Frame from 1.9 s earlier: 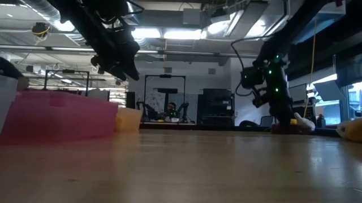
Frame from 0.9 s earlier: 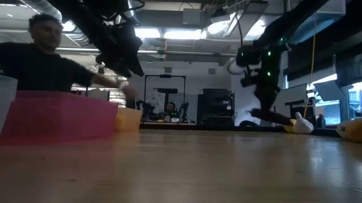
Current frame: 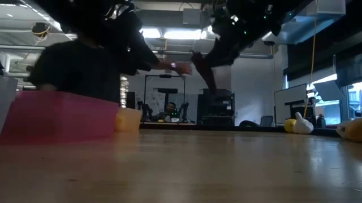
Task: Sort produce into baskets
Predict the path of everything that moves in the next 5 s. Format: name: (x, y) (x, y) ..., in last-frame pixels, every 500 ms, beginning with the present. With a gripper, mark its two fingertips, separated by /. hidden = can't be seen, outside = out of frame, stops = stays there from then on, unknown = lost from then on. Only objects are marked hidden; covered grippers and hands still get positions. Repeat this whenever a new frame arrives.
dark red carrot: (204, 72) (187, 39) (182, 30) (176, 30) (173, 28) (168, 31) (137, 48) (100, 68) (63, 89) hidden hidden
robot's left gripper: (151, 69)/(158, 63) (162, 73)/(169, 64) (175, 64)/(178, 52) (180, 46)/(181, 33) (181, 39)/(181, 32) (176, 40)/(176, 36) (130, 52)/(128, 47) (59, 90)/(57, 88) (43, 107)/(41, 106) (49, 100)/(43, 95) (122, 56)/(119, 49)
robot's right gripper: (201, 65)/(202, 67) (185, 30)/(185, 34) (181, 15)/(181, 20) (174, 25)/(174, 29) (172, 17)/(172, 23) (182, 9)/(181, 21) (211, 26)/(207, 37) (211, 27)/(207, 39) (212, 29)/(208, 41) (212, 30)/(208, 41) (218, 52)/(218, 59)

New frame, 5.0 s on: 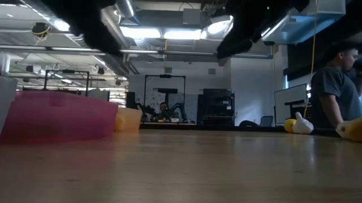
white garlic bulb: (303, 125) (303, 125) (303, 125) (303, 125) (303, 125) (303, 125) (303, 125) (304, 125) (301, 125) (276, 114) (242, 105)
robot's left gripper: (122, 56)/(119, 49) (152, 63)/(152, 60) (153, 70)/(154, 68) (154, 69)/(155, 66) (154, 69)/(155, 67) (154, 69)/(155, 67) (154, 69)/(155, 67) (154, 69)/(155, 67) (154, 68)/(155, 66) (154, 68)/(156, 66) (157, 64)/(159, 60)
robot's right gripper: (218, 52)/(218, 59) (252, 87)/(258, 84) (271, 96)/(280, 93) (284, 110)/(293, 106) (292, 117)/(298, 112) (295, 118)/(300, 114) (296, 118)/(300, 114) (298, 116)/(299, 116) (297, 116)/(298, 116) (272, 104)/(273, 103) (242, 92)/(243, 92)

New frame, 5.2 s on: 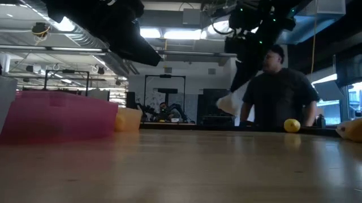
white garlic bulb: (228, 103) (221, 110) (214, 118) (207, 125) (207, 125) (207, 125) (207, 125) (208, 121) (209, 115) hidden hidden
robot's left gripper: (157, 64)/(159, 60) (158, 63)/(160, 60) (158, 62)/(161, 58) (176, 68)/(182, 63) (196, 89)/(203, 80) (201, 107)/(208, 100) (210, 114)/(214, 109) (209, 114)/(211, 112) (209, 79)/(209, 78) (153, 3)/outside outside
robot's right gripper: (232, 90)/(232, 91) (220, 102)/(220, 103) (215, 109)/(215, 110) (217, 94)/(216, 98) (238, 86)/(237, 91) stops

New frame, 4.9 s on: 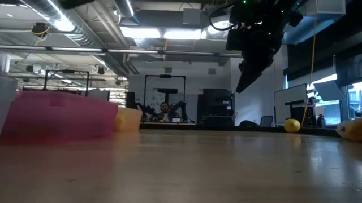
translucent white basket: (6, 101) (6, 101) (6, 102) (7, 104) (9, 107) (10, 110) stops
robot's left gripper: outside outside outside outside outside (80, 45)/(69, 27) (120, 35)/(114, 23) stops
robot's right gripper: (240, 88)/(238, 92) (242, 90)/(240, 93) (241, 90)/(239, 93) (241, 90)/(239, 93) (237, 88)/(236, 91) (253, 86)/(252, 89) (306, 73)/(306, 79) (316, 85)/(320, 86) (322, 103)/(329, 98) (336, 121)/(346, 116) (350, 129)/(355, 123)

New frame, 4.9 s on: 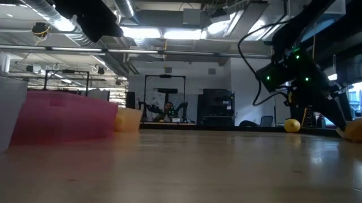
beige garlic bulb: (347, 130) (345, 130) (313, 119) (259, 91) (218, 44) (205, 12) (193, 8) (182, 9) (172, 10) (132, 14) (85, 10)
robot's left gripper: (121, 34)/(114, 22) (121, 34)/(114, 22) (125, 28)/(117, 15) (136, 18)/(130, 5) (156, 22)/(156, 4) (179, 13)/outside (191, 19)/outside (194, 17)/outside (190, 13)/outside (149, 15)/(144, 0) (83, 13)/outside
robot's right gripper: (346, 127)/(353, 121) (355, 131)/(356, 128) (316, 120)/(319, 118) (258, 91)/(260, 93) (218, 41)/(216, 45) (209, 9)/(207, 10) (195, 10)/(194, 9) (192, 13)/(192, 13) (202, 12)/(201, 15) (232, 45)/(228, 49) (234, 48)/(229, 51)

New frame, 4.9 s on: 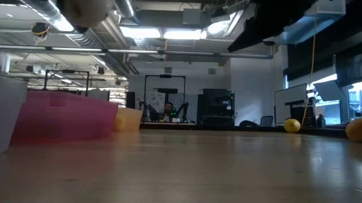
translucent white basket: (10, 110) (10, 110) (10, 110) (13, 111) (15, 112) (17, 112) stops
robot's left gripper: (102, 14)/outside outside outside outside outside outside outside (25, 22)/outside outside outside outside
robot's right gripper: (234, 48)/(229, 51) (233, 48)/(229, 51) (232, 47)/(228, 50) (232, 46)/(228, 50) (231, 46)/(228, 50) (231, 46)/(228, 50) (231, 46)/(228, 50) (237, 51)/(234, 55) (313, 85)/(304, 86) (343, 91)/(333, 90) outside/(353, 102)

